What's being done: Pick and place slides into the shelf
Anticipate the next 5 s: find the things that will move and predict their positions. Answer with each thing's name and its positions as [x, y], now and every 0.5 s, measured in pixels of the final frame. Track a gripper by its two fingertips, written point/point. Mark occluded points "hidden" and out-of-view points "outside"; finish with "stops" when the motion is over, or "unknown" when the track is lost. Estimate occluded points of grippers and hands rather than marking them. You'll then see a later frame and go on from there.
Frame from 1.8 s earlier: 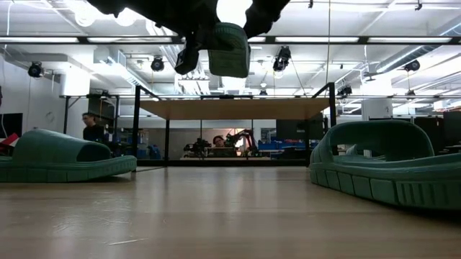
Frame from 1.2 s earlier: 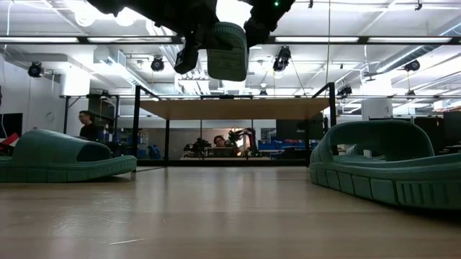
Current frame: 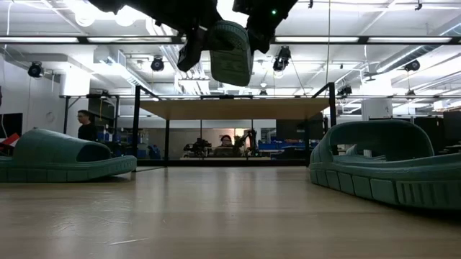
green slide sandal: [230, 53] [249, 64] [265, 73] [280, 82] [293, 89] [294, 89] [295, 89] stops
robot's left gripper: [229, 33]/[228, 42] [201, 17]/[203, 31] [175, 11]/[175, 19] [175, 12]/[175, 20] [176, 11]/[177, 20] [178, 15]/[178, 24] [179, 16]/[179, 25] [178, 17]/[179, 27] [176, 21]/[177, 31] stops
robot's right gripper: [242, 56]/[242, 56] [250, 57]/[250, 57] [268, 64]/[268, 64] [285, 73]/[285, 73] [290, 85]/[290, 85] [290, 84]/[290, 84] [292, 87]/[293, 83] [292, 67]/[295, 65] [299, 65]/[298, 61] [295, 79]/[295, 72] [293, 89]/[293, 84]

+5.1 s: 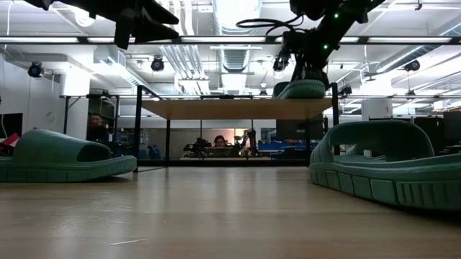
robot's left gripper: [175, 23]/[176, 33] [175, 23]/[176, 33] [175, 23]/[176, 33] [175, 23]/[176, 34] [175, 25]/[176, 36] [175, 25]/[176, 36] [174, 30]/[174, 40] [174, 32]/[174, 42] [173, 35]/[173, 44] [169, 41]/[169, 51] [169, 43]/[168, 52]
robot's right gripper: [292, 90]/[291, 85] [287, 88]/[287, 88] [286, 83]/[286, 82] [285, 92]/[285, 92] [287, 92]/[287, 89] [285, 82]/[285, 77] [306, 65]/[305, 62] [323, 48]/[321, 47] [342, 8]/[337, 13] [363, 36]/[353, 37] [379, 87]/[358, 81]

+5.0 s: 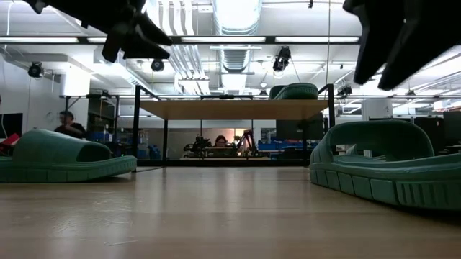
green slide sandal: [395, 165] [395, 165] [395, 165] [393, 150] [389, 86] [344, 68] [298, 50] [253, 32] [249, 52] [245, 72] [243, 89]
robot's left gripper: [169, 43]/[168, 52] [168, 45]/[167, 55] [168, 46]/[167, 55] [168, 46]/[167, 56] [168, 48]/[167, 57] [168, 49]/[166, 58] [166, 55]/[164, 65] [162, 46]/[161, 55] [154, 40]/[154, 48] stops
robot's right gripper: [379, 87]/[358, 81] [368, 128]/[349, 111] [357, 142]/[344, 125] [352, 138]/[351, 137] [336, 95]/[336, 95] [301, 34]/[301, 34] [270, 8]/[270, 8] [248, 34]/[248, 33] [240, 49]/[240, 49] [237, 72]/[237, 72] [238, 88]/[238, 87]

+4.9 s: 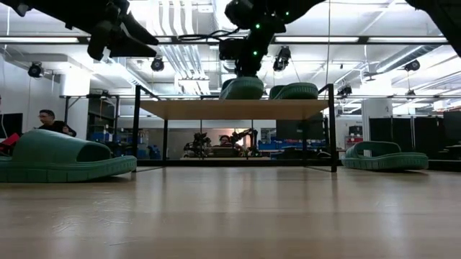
green slide sandal: [242, 89] [249, 91] [252, 92] stops
robot's right gripper: [237, 86]/[237, 86] [244, 90]/[244, 90] [247, 94]/[247, 93] [250, 96]/[250, 96] [251, 99]/[252, 95] [251, 93]/[252, 88] [252, 71]/[253, 67] [300, 32]/[300, 32] [367, 64]/[365, 62] [387, 105]/[382, 98] [382, 119]/[380, 110]

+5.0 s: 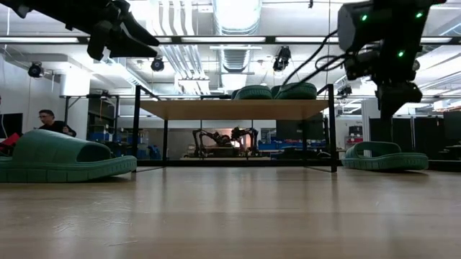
green slide sandal: [384, 157] [384, 157] [384, 157] [384, 157] [384, 157] [384, 157] [384, 157] [384, 156] [384, 146] [379, 115] [366, 62]
robot's right gripper: [382, 119]/[380, 110] [359, 107]/[359, 101] [340, 59]/[347, 59] [363, 94]/[363, 91] [383, 121]/[377, 118] [375, 132]/[370, 128] [374, 143]/[367, 138] [375, 147]/[372, 143] [373, 141]/[373, 140] [372, 110]/[372, 110] [362, 49]/[362, 49]

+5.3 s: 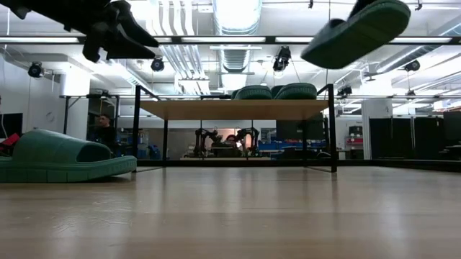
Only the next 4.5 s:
green slide sandal: [355, 34] [320, 11] [301, 3] [295, 5] [292, 6] [291, 6] [289, 5] [261, 11] [227, 20] [219, 26]
robot's left gripper: [156, 44]/[154, 52] [156, 22]/[150, 27] outside outside outside outside outside outside outside [189, 9]/[189, 9]
robot's right gripper: [346, 28]/[346, 28] outside outside outside outside outside outside outside outside outside

